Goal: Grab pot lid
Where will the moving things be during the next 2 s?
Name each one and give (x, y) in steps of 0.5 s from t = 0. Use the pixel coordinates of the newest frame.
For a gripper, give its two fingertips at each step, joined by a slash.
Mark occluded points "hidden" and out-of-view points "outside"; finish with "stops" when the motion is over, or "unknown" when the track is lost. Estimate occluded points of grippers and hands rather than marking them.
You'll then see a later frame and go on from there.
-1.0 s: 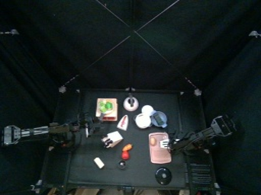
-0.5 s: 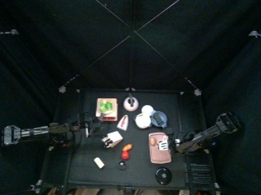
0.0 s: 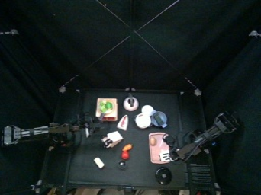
white slotted spatula: (166, 156) (162, 173) stops
robot's right gripper: (162, 156)/(170, 154) (159, 177)/(167, 174) (161, 178)/(169, 174) (160, 179)/(168, 175) (161, 179)/(167, 176)

